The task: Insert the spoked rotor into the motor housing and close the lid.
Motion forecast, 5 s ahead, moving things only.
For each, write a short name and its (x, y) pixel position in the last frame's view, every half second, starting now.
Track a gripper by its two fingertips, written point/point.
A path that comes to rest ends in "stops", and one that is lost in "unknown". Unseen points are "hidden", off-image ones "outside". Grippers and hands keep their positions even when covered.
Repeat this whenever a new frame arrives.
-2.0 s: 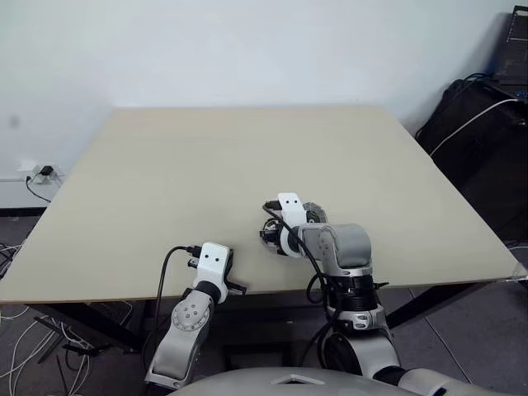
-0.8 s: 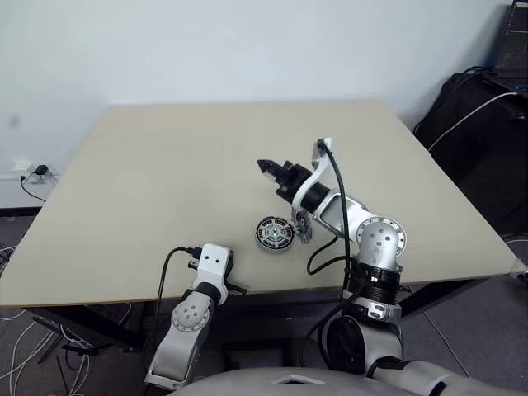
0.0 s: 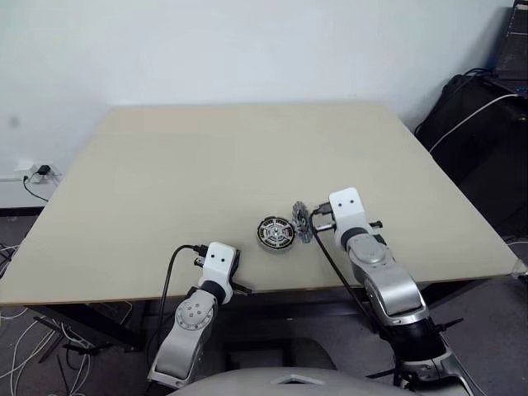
gray hinged motor lid: (302, 222) (297, 220) (275, 229) stops
right gripper: (318, 215)/(347, 206) (300, 222)/(305, 219) (279, 228)/(284, 224) (271, 226)/(276, 222) (263, 234)/(273, 217) (262, 249)/(277, 222) (269, 237)/(287, 217) stops

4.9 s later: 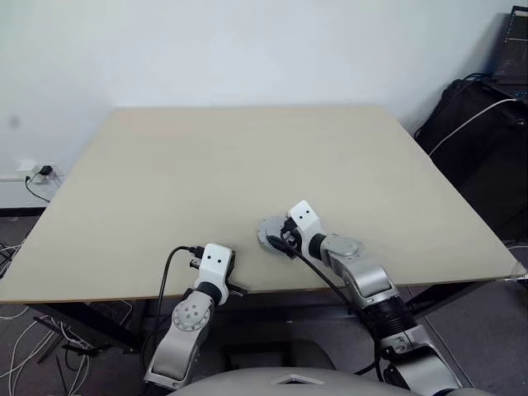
left gripper: (229, 250)/(233, 252) (229, 251)/(233, 253) (229, 252)/(233, 253) (229, 252)/(233, 254) (229, 252)/(233, 254) (229, 247)/(234, 249) (229, 217)/(234, 219) (248, 218)/(252, 220) (259, 224)/(263, 227) (263, 225)/(267, 227) (267, 225)/(269, 228)

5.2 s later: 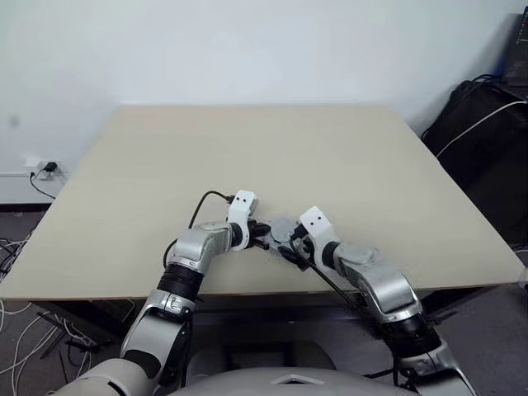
round gray motor housing: (283, 236) (285, 237) (285, 237) (285, 237) (281, 238) (277, 240) (274, 238) (275, 236) (273, 235) (269, 235) (261, 217)
gray hinged motor lid: (283, 232) (285, 233) (285, 233) (285, 233) (281, 234) (277, 236) (274, 233) (275, 231) (273, 231) (269, 231) (261, 213)
left gripper: (268, 226)/(271, 229) (270, 227)/(272, 229) (270, 227)/(272, 229) (269, 227)/(271, 229) (266, 226)/(269, 228) (262, 224)/(265, 227) (258, 226)/(261, 229) (258, 229)/(260, 231) (249, 231)/(252, 233) (227, 229)/(230, 230) (233, 242)/(234, 235)
right gripper: (278, 247)/(297, 224) (285, 230)/(309, 228) (282, 231)/(288, 229) (282, 229)/(286, 227) (281, 236)/(283, 231) (278, 248)/(277, 240) (279, 249)/(277, 241) (280, 248)/(279, 240) (281, 247)/(279, 238) (278, 247)/(276, 238) (271, 232)/(271, 222)

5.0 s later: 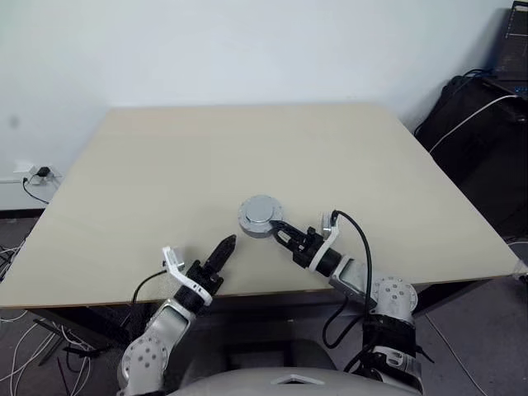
round gray motor housing: (261, 217) (253, 229) (250, 241) (247, 248) (245, 245) (239, 241) (229, 215) (224, 197) (217, 201) (214, 205) (216, 206)
gray hinged motor lid: (261, 213) (253, 224) (250, 237) (247, 244) (245, 241) (239, 237) (229, 211) (224, 194) (217, 197) (214, 202) (216, 202)
left gripper: (233, 242)/(234, 235) (237, 241)/(238, 234) (241, 249)/(242, 236) (242, 250)/(245, 237) (239, 249)/(241, 236) (234, 245)/(235, 233) (226, 217)/(227, 205) (222, 199)/(223, 187) (217, 200)/(219, 186) (204, 215)/(214, 204) (189, 230)/(214, 227)
right gripper: (271, 232)/(271, 222) (266, 242)/(265, 233) (266, 254)/(263, 244) (263, 261)/(260, 251) (264, 258)/(260, 249) (273, 258)/(270, 254) (276, 248)/(300, 241) (277, 241)/(304, 227) (274, 244)/(302, 229) (283, 242)/(312, 231) (298, 236)/(329, 232)

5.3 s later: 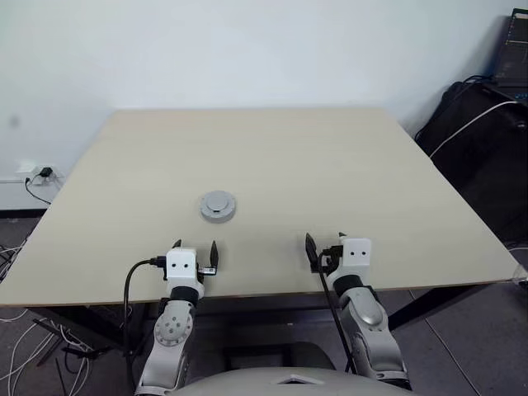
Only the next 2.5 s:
right gripper: (307, 233)/(340, 233) (314, 230)/(347, 232) stops

